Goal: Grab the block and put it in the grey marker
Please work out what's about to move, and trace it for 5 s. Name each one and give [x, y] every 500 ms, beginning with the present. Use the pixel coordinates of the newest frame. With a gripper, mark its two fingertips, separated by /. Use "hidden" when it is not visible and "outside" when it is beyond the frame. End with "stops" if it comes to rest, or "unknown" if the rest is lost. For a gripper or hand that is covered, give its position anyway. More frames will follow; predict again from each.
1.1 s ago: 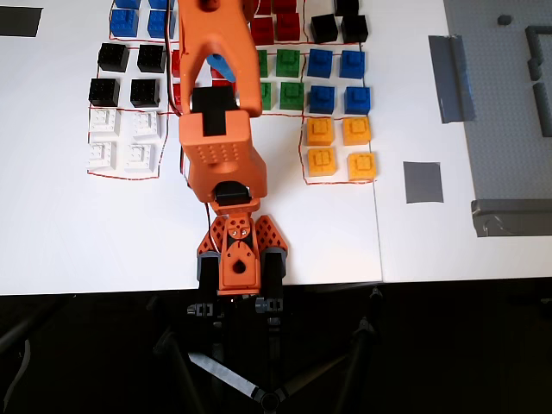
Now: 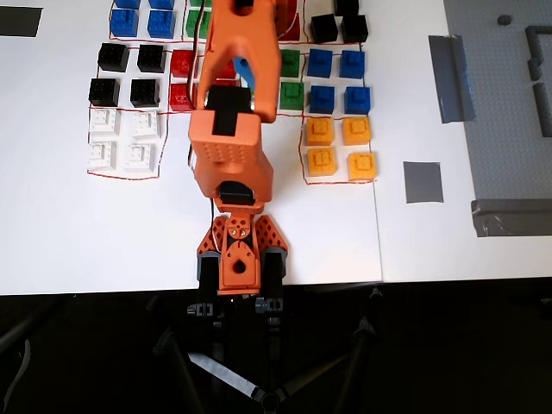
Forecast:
robot gripper: [254, 91]/[238, 85] [304, 109]/[289, 95] [354, 127]/[340, 106] [373, 145]/[361, 118] [371, 162]/[362, 132] [368, 179]/[362, 145] [367, 182]/[361, 147] [362, 179]/[356, 147] [360, 179]/[355, 155] [393, 172]/[387, 151] [427, 170]/[421, 150]

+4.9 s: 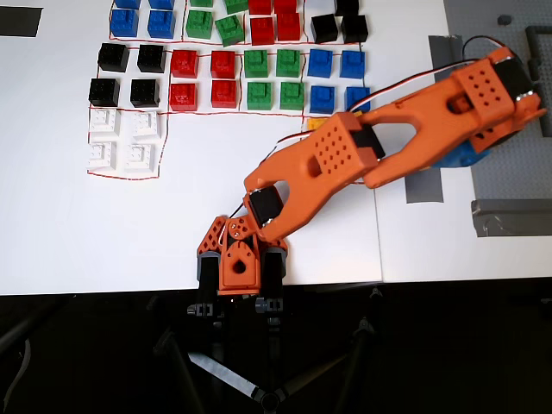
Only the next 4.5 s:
robot gripper: [427, 165]/[420, 145] [429, 191]/[424, 171] [410, 199]/[407, 166] [409, 199]/[405, 165] [436, 189]/[430, 157] [410, 141]/[397, 113] [336, 92]/[313, 76] [304, 89]/[283, 77] [272, 86]/[253, 79] [240, 83]/[223, 80]

